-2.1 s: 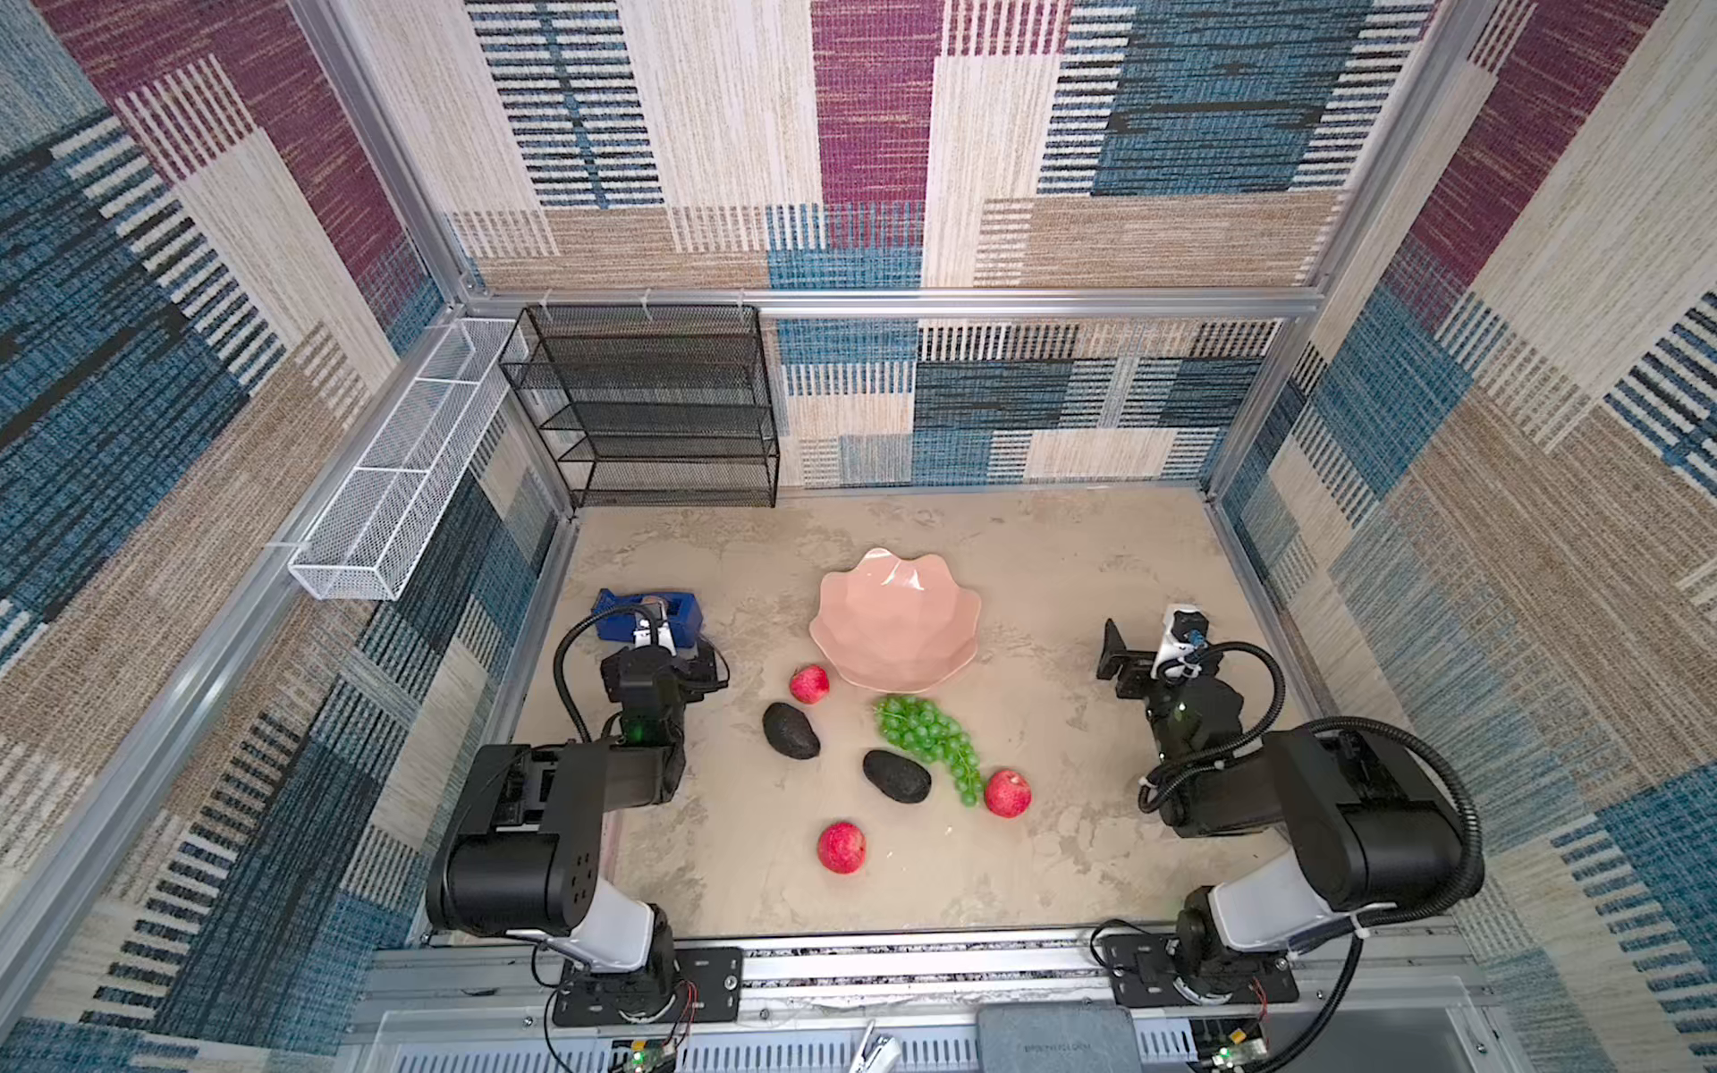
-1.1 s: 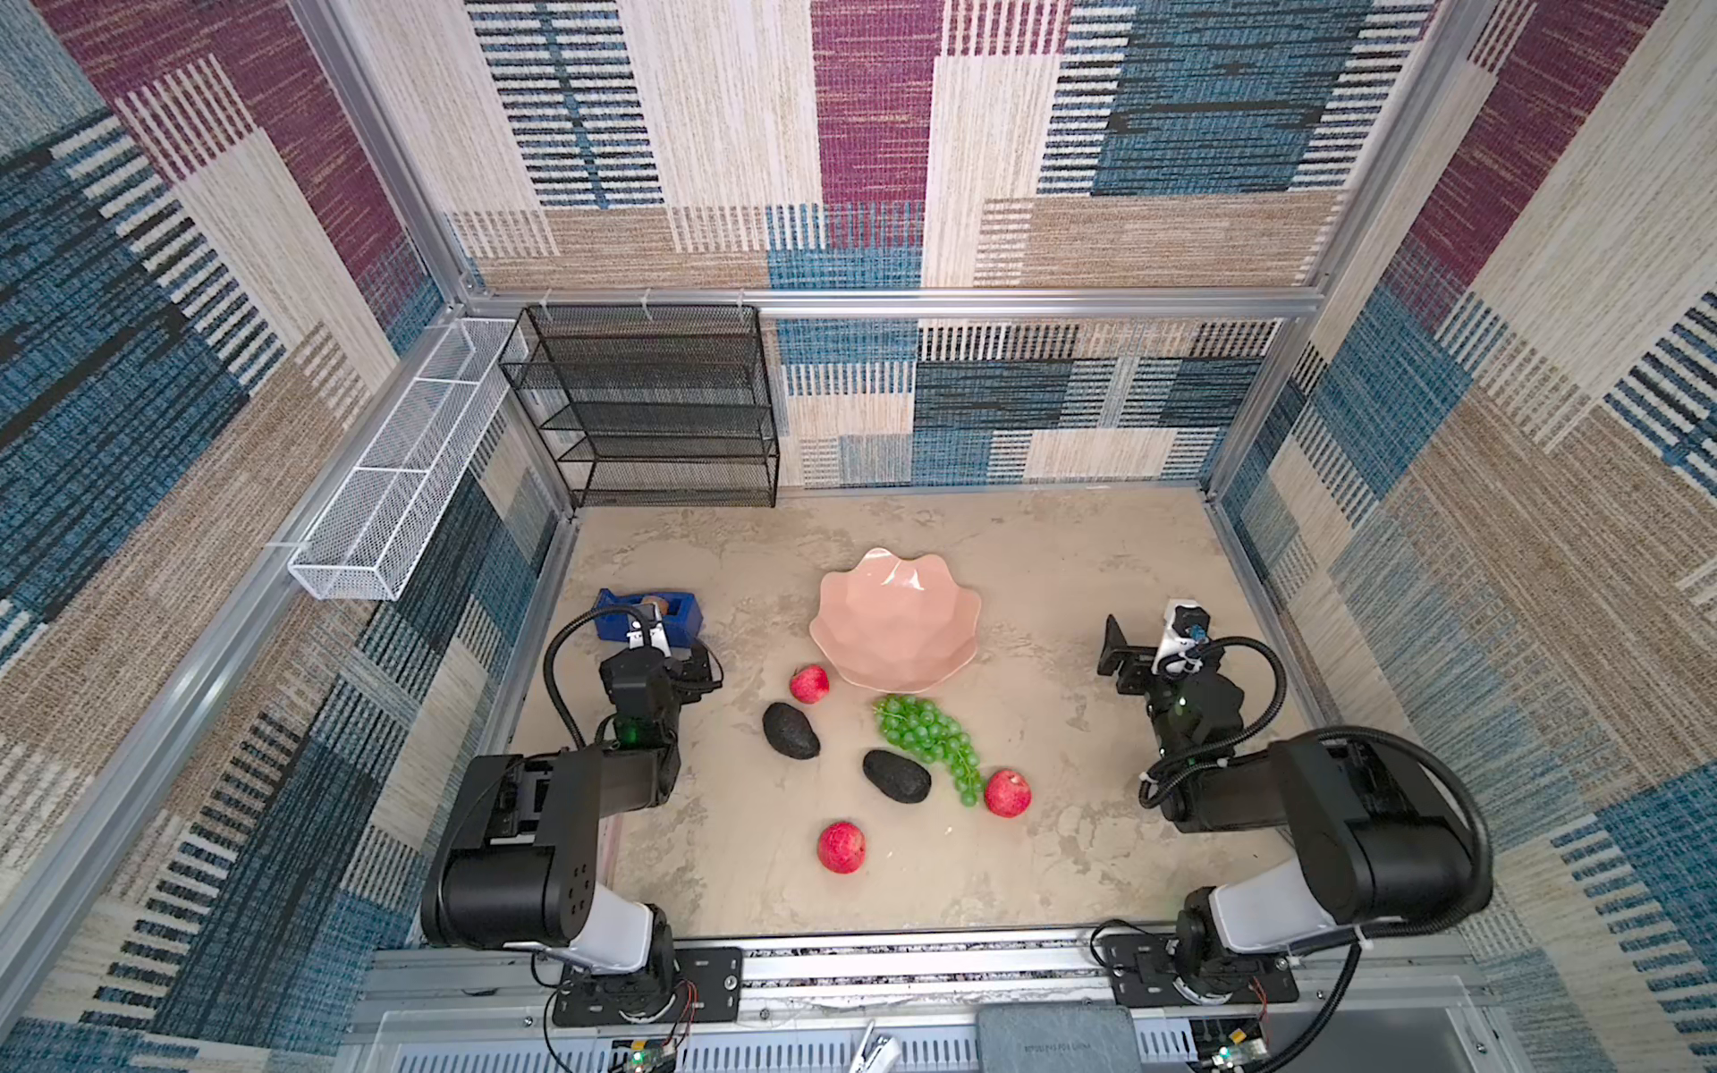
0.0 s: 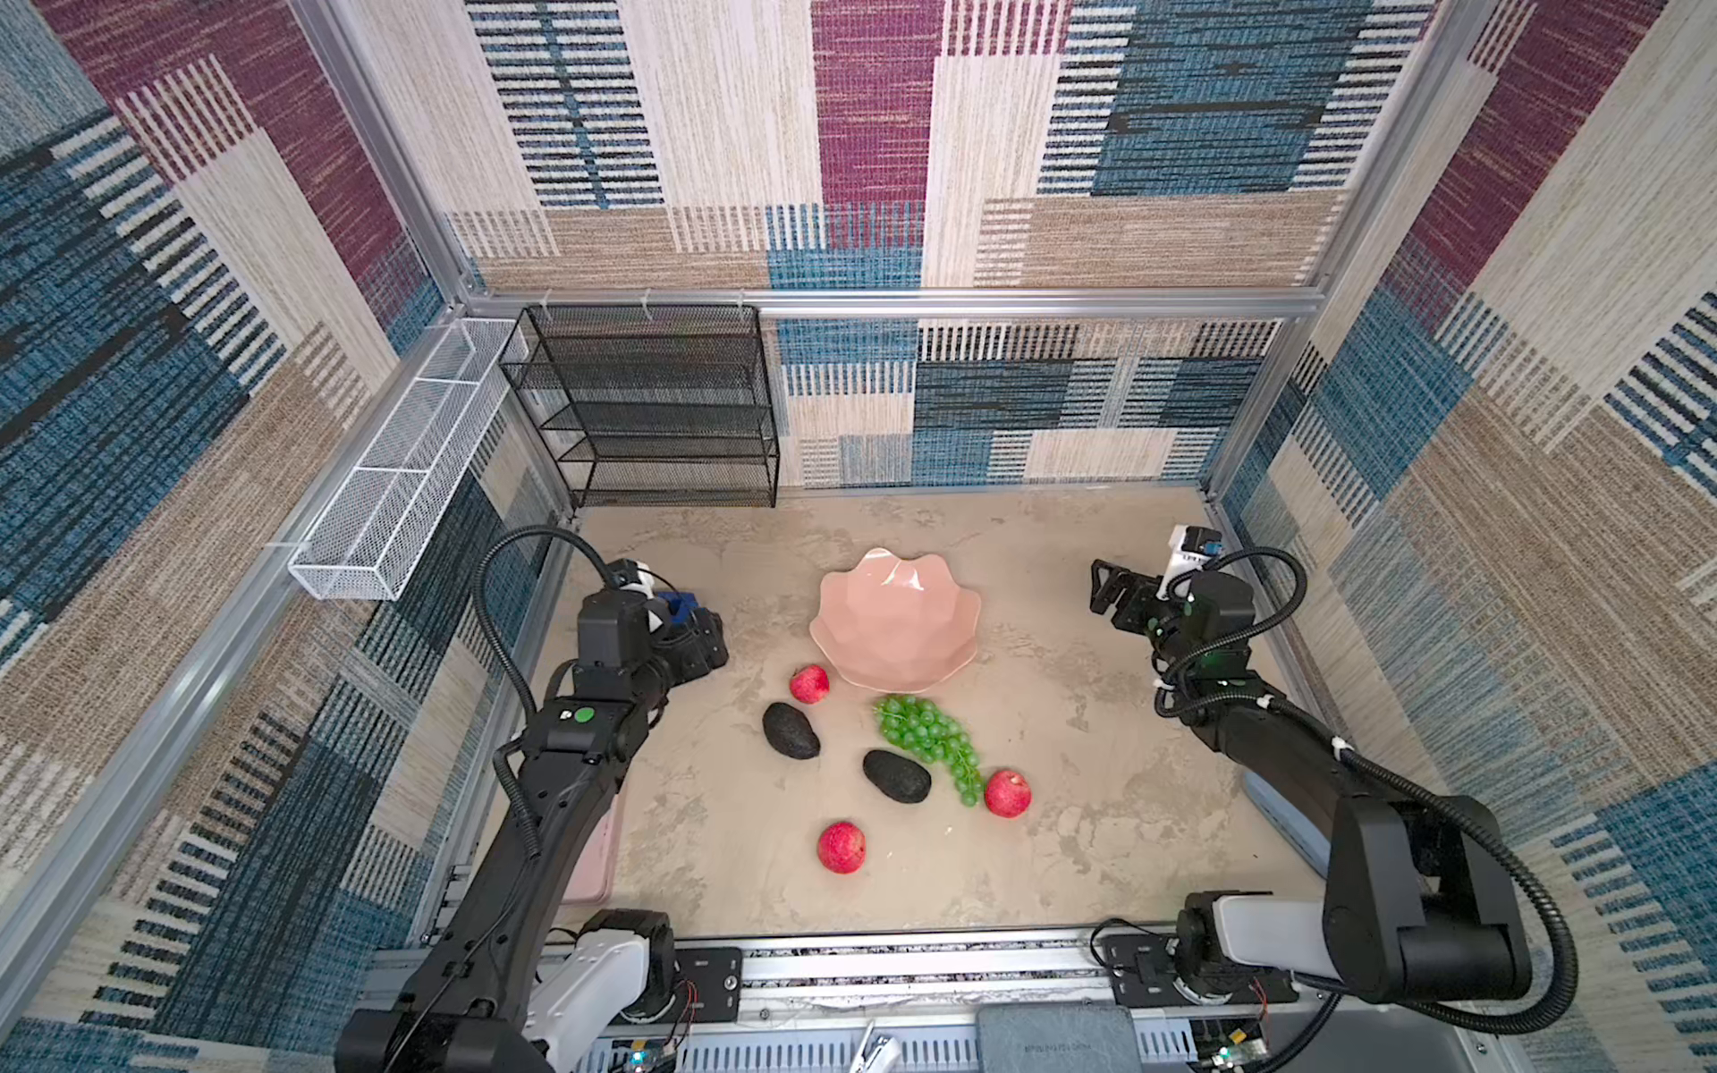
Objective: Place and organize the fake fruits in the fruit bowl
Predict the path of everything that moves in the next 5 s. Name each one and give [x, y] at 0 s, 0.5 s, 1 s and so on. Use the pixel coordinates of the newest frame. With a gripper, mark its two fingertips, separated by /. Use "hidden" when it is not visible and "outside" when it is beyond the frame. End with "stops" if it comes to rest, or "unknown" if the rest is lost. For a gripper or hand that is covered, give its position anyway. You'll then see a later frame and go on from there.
dark avocado: [791, 730] [791, 730] [791, 730] [806, 695] [837, 622] [880, 617] [888, 636] stops
red apple: [1006, 791] [1006, 791] [1006, 791] [1006, 791] [1006, 791] [1006, 791] [1006, 791] [1006, 791] [1009, 784] [1009, 743] hidden
robot's left gripper: [662, 641]/[719, 620] [750, 731]/[808, 717] [762, 742]/[816, 728] [760, 730]/[794, 722] [818, 622]/[851, 618] [867, 615]/[897, 613] [866, 627]/[906, 624] [841, 581]/[885, 577] [725, 606]/[776, 596] [706, 654]/[757, 643] [726, 712]/[772, 703]
robot's right gripper: [1096, 563]/[1154, 579] [1084, 575]/[1140, 589] [1086, 583]/[1143, 597] [1084, 587]/[1140, 601] [1070, 584]/[1125, 597] [1037, 629]/[1093, 636] [1006, 714]/[1063, 719] [978, 785]/[1032, 786] [991, 782]/[1027, 786] [972, 671]/[1007, 671] [924, 606]/[956, 601]

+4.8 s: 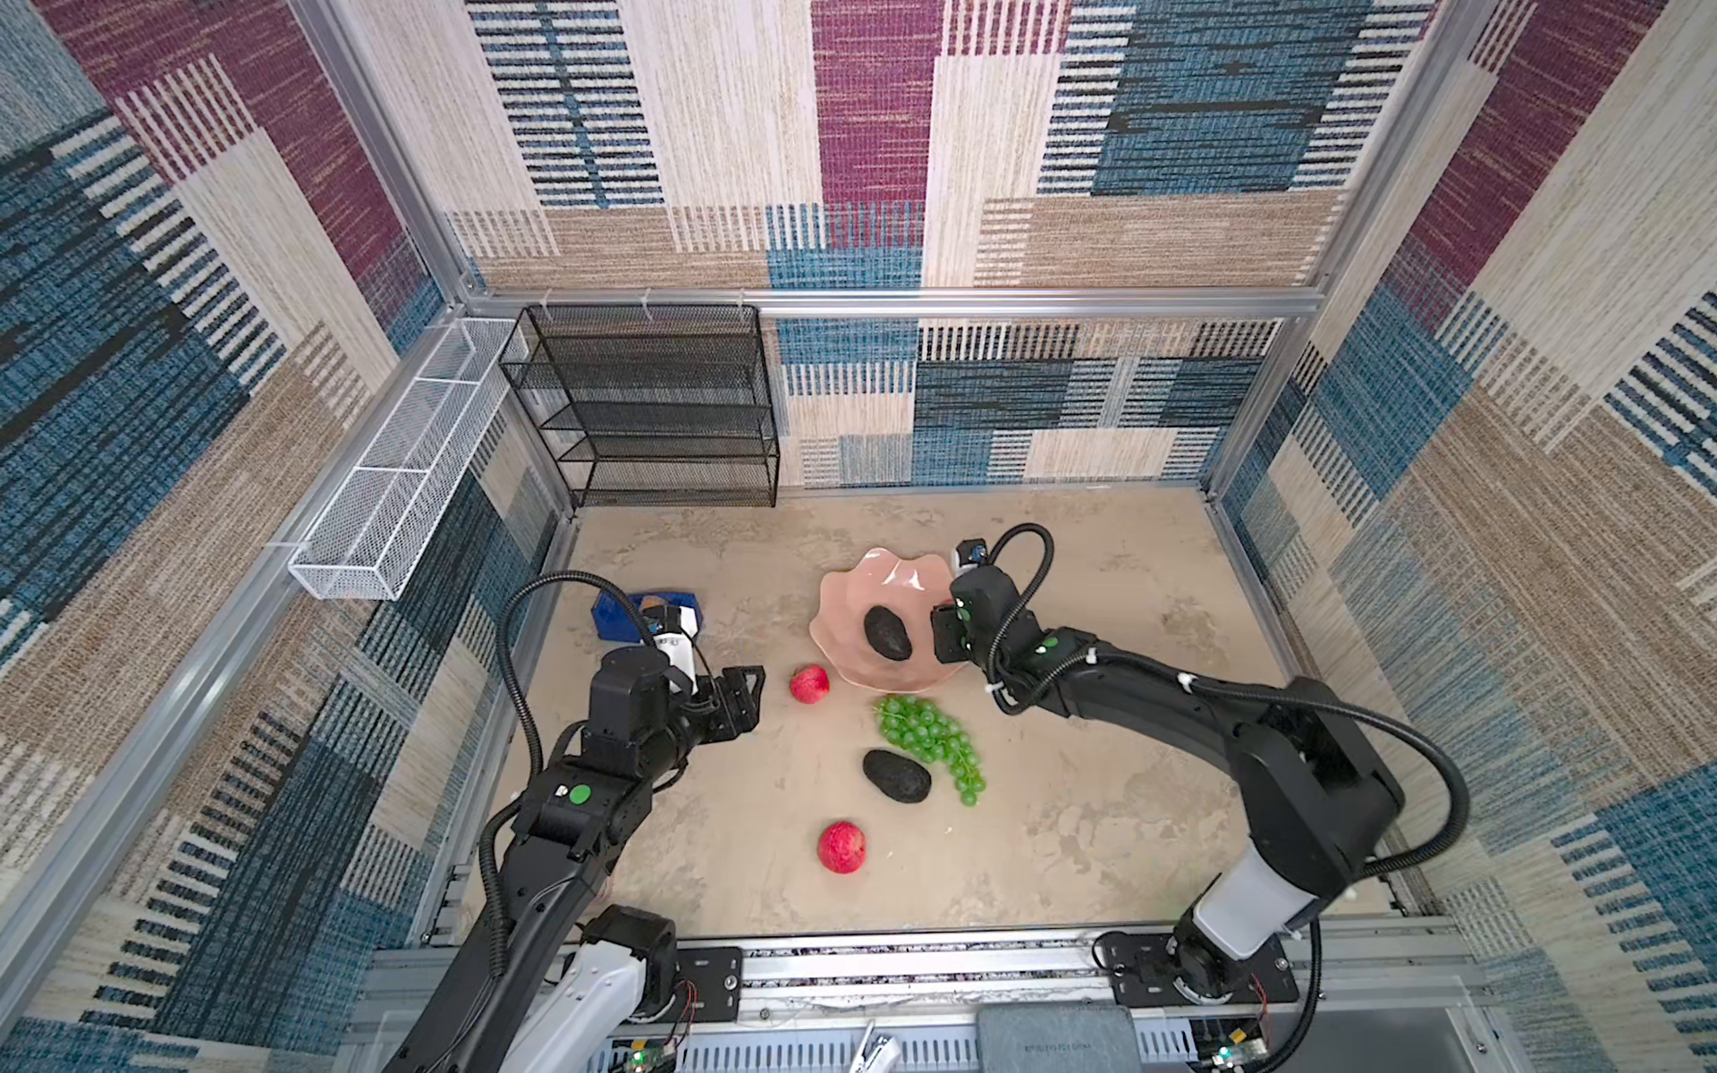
red apple: [842, 848] [842, 848] [842, 848] [842, 848] [842, 831] [855, 710] [858, 647] [867, 651] stops
robot's left gripper: [714, 682]/[763, 673] [754, 751]/[796, 741] [789, 813]/[833, 809] [816, 833]/[861, 835] [824, 823]/[853, 826] [841, 694]/[871, 696] [841, 630]/[868, 628] [840, 633]/[880, 630] [770, 604]/[819, 600] [673, 666]/[732, 650] [672, 670]/[731, 654]
robot's right gripper: [933, 616]/[967, 612] [910, 609]/[946, 603] [908, 565]/[970, 556] [933, 608]/[996, 599] [938, 599]/[1001, 591] [957, 594]/[1023, 587] [986, 612]/[1054, 606] [991, 620]/[1059, 613] [912, 714]/[960, 685] [875, 780]/[909, 752] [871, 774]/[910, 744]

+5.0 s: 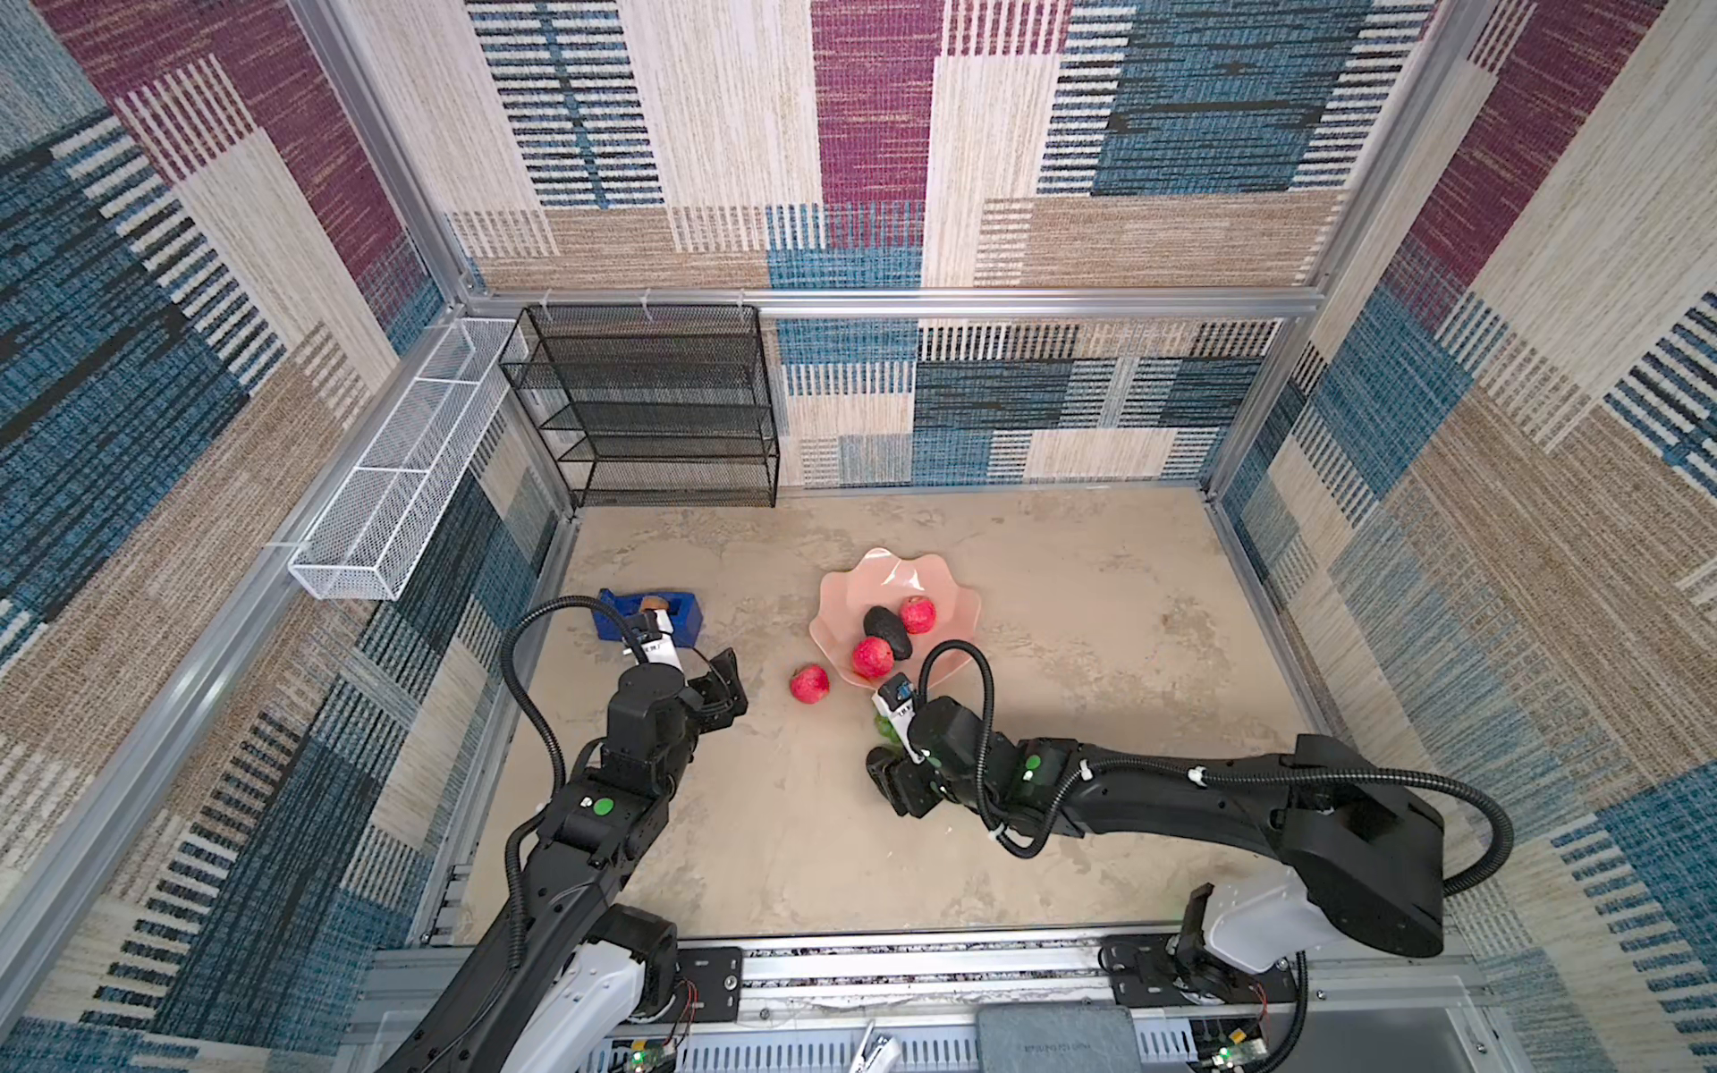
dark avocado: [896, 775] [892, 762] [922, 696] [940, 641] [927, 644] [918, 634] stops
red apple: [810, 684] [810, 684] [810, 684] [810, 684] [810, 684] [810, 684] [804, 686] [798, 662] [808, 606] [840, 604] [845, 624]
robot's left gripper: [672, 670]/[731, 653] [670, 672]/[729, 656] [673, 678]/[732, 661] [697, 685]/[754, 670] [726, 690]/[780, 677] [761, 692]/[809, 680] [785, 691]/[825, 679] [775, 681]/[805, 673] [799, 596]/[828, 590] [832, 616]/[860, 610] [832, 619]/[870, 613]
robot's right gripper: [871, 773]/[910, 743] [871, 789]/[900, 765] [910, 680]/[943, 666] [924, 632]/[955, 624] [904, 633]/[949, 622] [925, 611]/[986, 597] [950, 614]/[1014, 601] [953, 618]/[1018, 606] stops

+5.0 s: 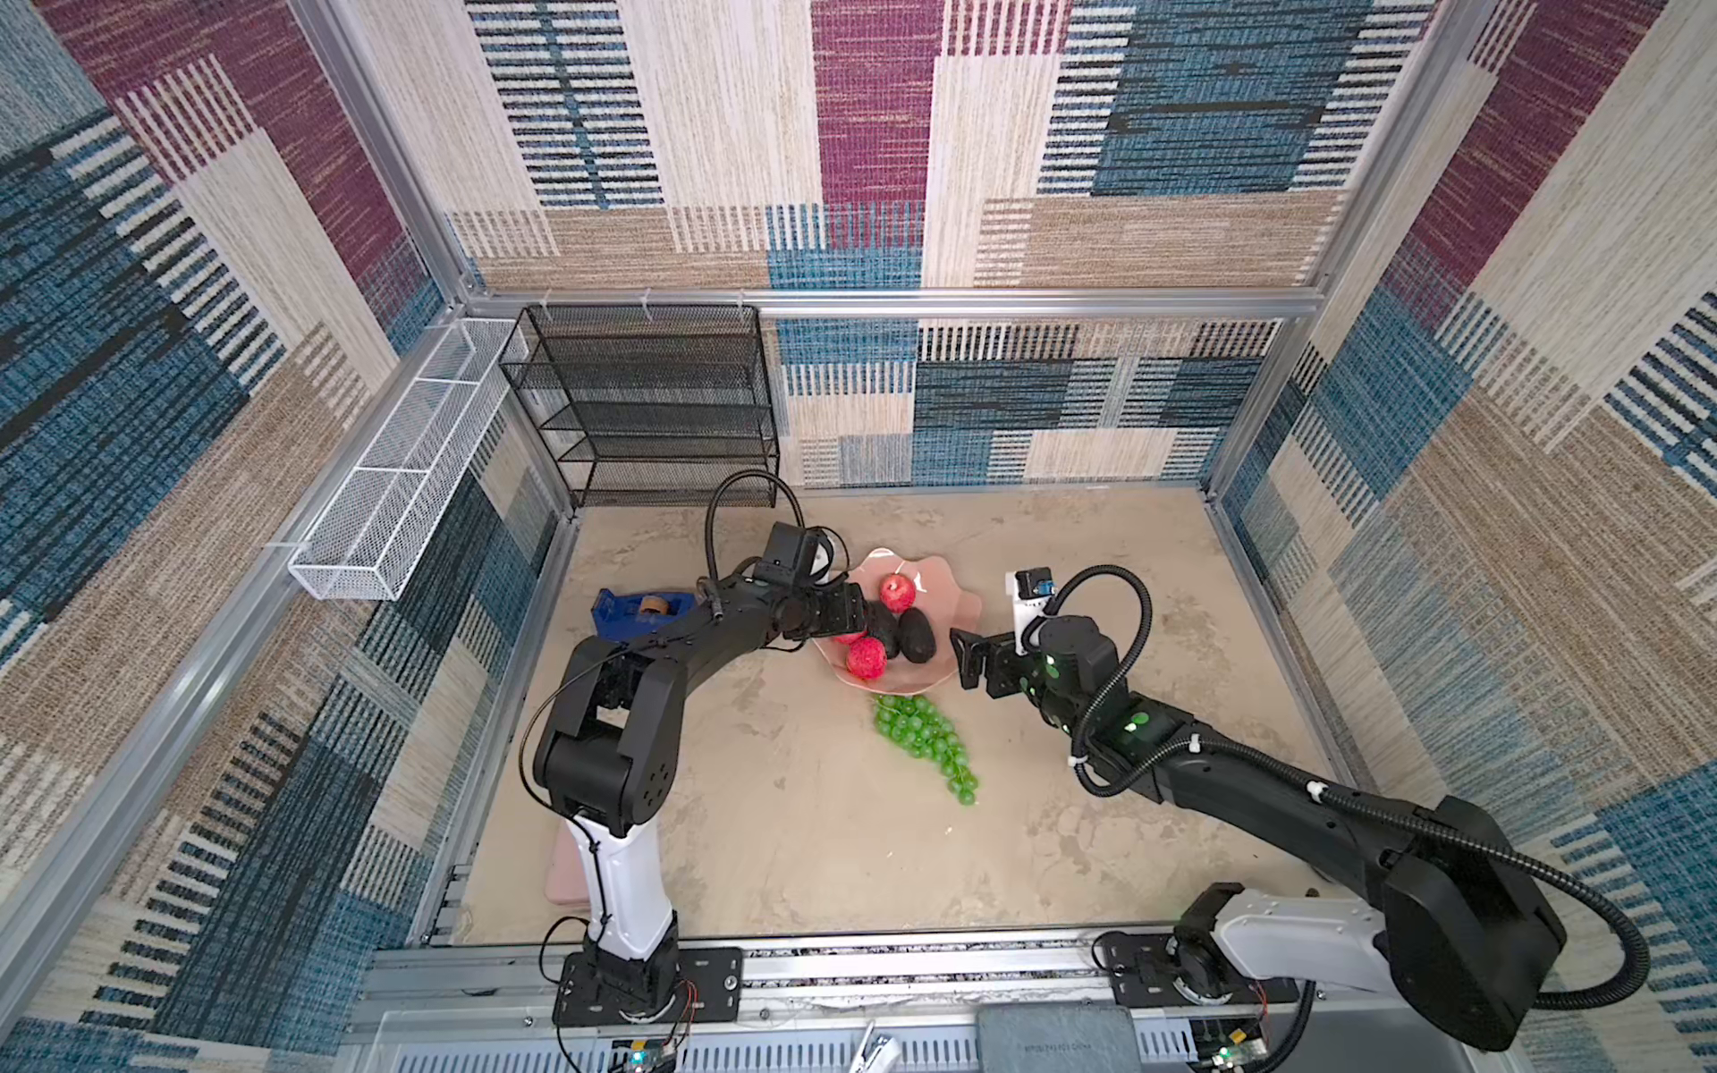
green grape bunch: [926, 740] [926, 740] [926, 740] [926, 740] [950, 723] [963, 624] [958, 594] [944, 610] stops
robot's left gripper: [832, 618]/[870, 612] [806, 584]/[849, 579] [723, 631]/[778, 625] [731, 644]/[786, 646] [752, 626]/[805, 631] [762, 624]/[813, 632] [756, 628]/[808, 637] [752, 631]/[805, 639] [739, 635]/[797, 643] [642, 675]/[715, 669] [632, 677]/[701, 667]
robot's right gripper: [953, 633]/[1017, 619] [929, 703]/[984, 678] [900, 744]/[951, 717] [898, 747]/[929, 730] [946, 740]/[968, 731] [966, 616]/[991, 613] [935, 592]/[958, 590] [921, 594]/[964, 595] [979, 587]/[1043, 578] [1098, 629]/[1171, 637] [1107, 630]/[1179, 634]

